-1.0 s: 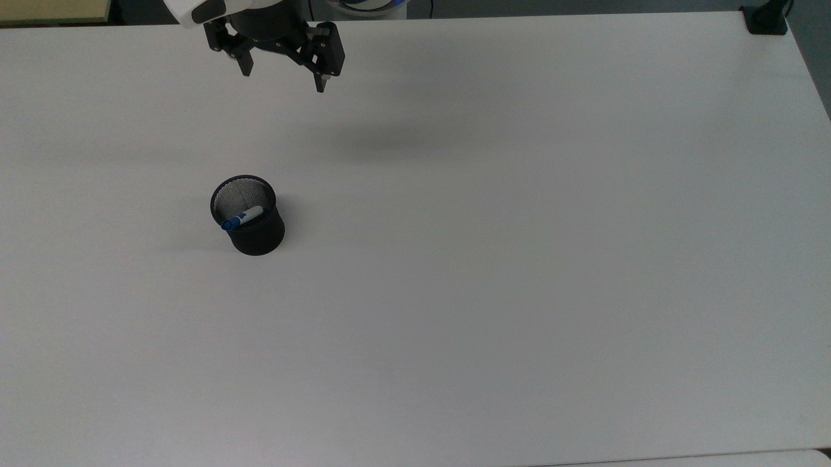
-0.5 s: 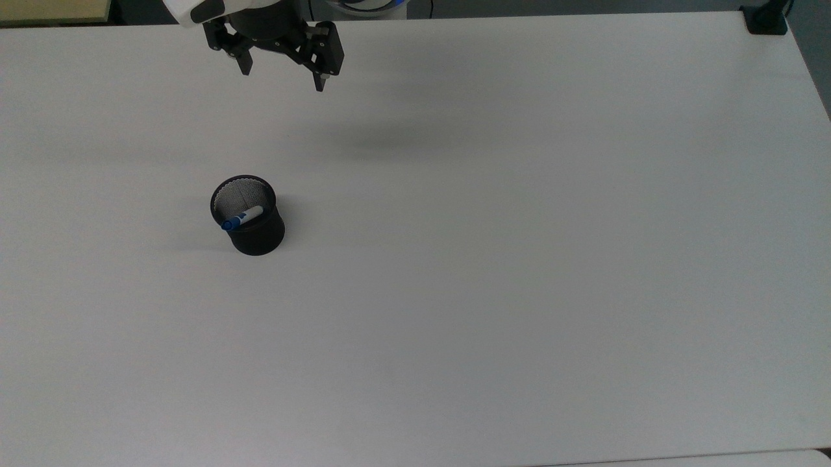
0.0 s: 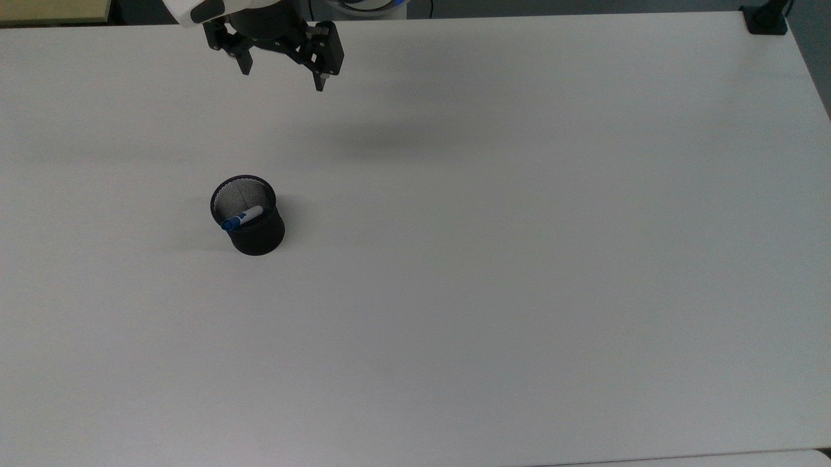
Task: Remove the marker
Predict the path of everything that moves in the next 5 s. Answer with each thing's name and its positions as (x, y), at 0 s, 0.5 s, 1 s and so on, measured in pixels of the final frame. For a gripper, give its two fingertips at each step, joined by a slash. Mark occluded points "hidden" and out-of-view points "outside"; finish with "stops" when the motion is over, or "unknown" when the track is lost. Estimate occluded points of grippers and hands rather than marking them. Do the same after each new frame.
blue and white marker: (243, 218) (243, 218) (243, 218) (243, 218) (243, 218) (243, 218) (243, 218) (243, 218) (242, 218) (237, 216) (235, 194)
gripper: (252, 72)/(318, 86) (251, 72)/(318, 86) (233, 83)/(299, 99) (193, 136)/(255, 155) (181, 182)/(239, 201) (184, 219)/(237, 236) (189, 223)/(232, 238) (194, 221)/(244, 237) (209, 222)/(242, 233) (222, 227)/(233, 230) (211, 216)/(222, 219)

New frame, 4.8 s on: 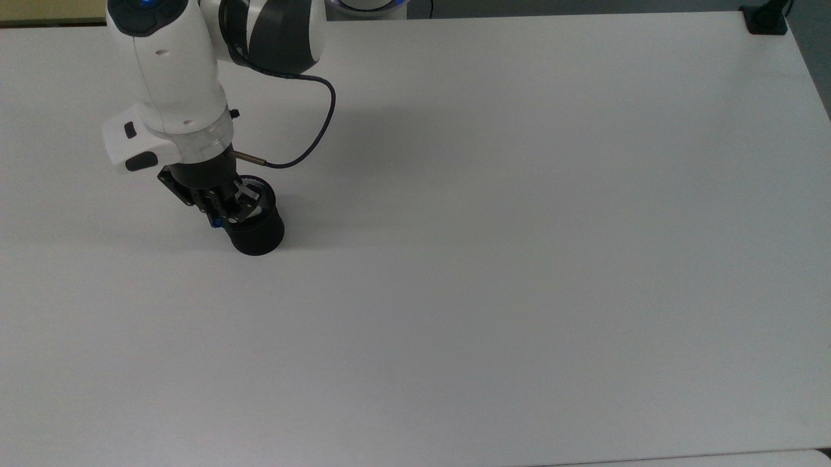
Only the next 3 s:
blue and white marker: (236, 215) (232, 158) (294, 137) hidden (367, 169) stops
gripper: (220, 225)/(230, 229) (195, 164)/(207, 168) (279, 140)/(291, 142) (354, 174)/(365, 174) (360, 177)/(379, 178) (339, 174)/(389, 177) (270, 125)/(334, 134)

